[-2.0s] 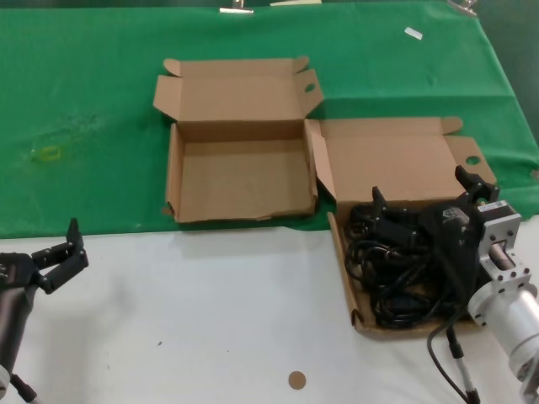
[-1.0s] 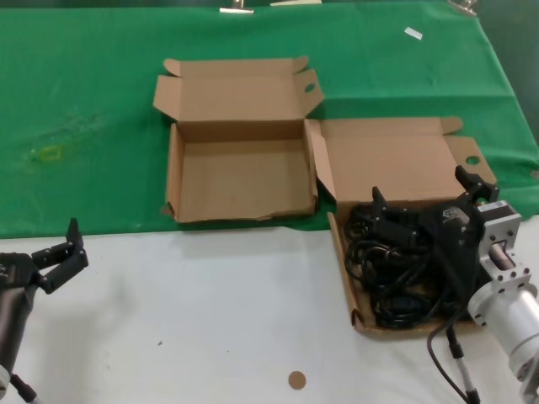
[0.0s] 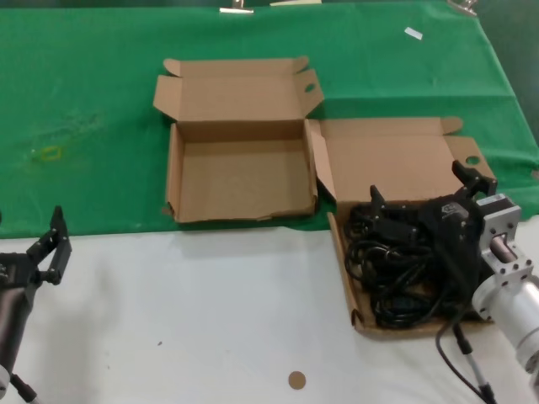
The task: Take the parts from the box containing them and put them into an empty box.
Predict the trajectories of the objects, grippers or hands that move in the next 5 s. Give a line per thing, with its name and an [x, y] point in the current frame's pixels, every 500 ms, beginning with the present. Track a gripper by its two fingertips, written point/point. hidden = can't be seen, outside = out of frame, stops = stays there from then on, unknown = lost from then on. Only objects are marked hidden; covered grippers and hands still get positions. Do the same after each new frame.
bundled black power cord: [413, 266] [413, 266] [413, 266] [413, 266] [413, 266] [413, 266] [413, 264] [414, 252] [398, 216] [347, 168] [281, 144]
robot's left gripper: outside/[62, 212] [17, 211]/[47, 209] [28, 209]/[37, 209] stops
robot's right gripper: [377, 191]/[456, 167] [381, 189]/[455, 146] [379, 224]/[428, 152] [435, 285]/[452, 202] [462, 298]/[463, 219] [443, 286]/[442, 221] [434, 276]/[432, 245] [435, 265]/[434, 250] [420, 226]/[419, 213] [356, 173]/[356, 161] [290, 150]/[290, 138]

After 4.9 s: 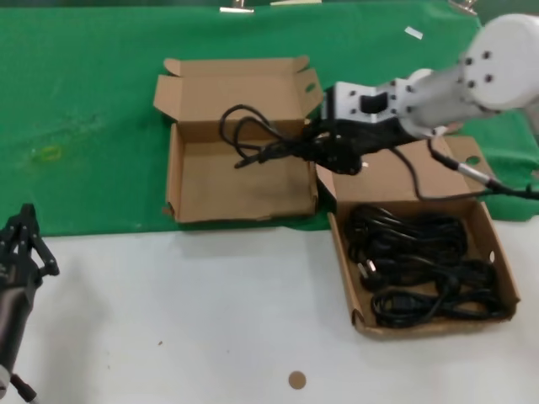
bundled black power cord: [289, 146] [248, 137] [238, 137] [235, 156] stops
robot's left gripper: [29, 209]/[35, 209] [29, 209]/[35, 209] [29, 209]/[35, 209] [29, 209]/[35, 209] [29, 209]/[36, 209] [19, 211]/[45, 209] [2, 216]/[60, 212] outside/[72, 217] outside/[76, 219] stops
robot's right gripper: [301, 152]/[301, 140] [260, 143]/[259, 132] [248, 143]/[248, 131] [249, 145]/[249, 126] [240, 158]/[242, 121] [226, 179]/[246, 117] [237, 184]/[280, 124] [275, 184]/[336, 137] [335, 189]/[407, 158] [377, 192]/[456, 172] [377, 192]/[456, 172]

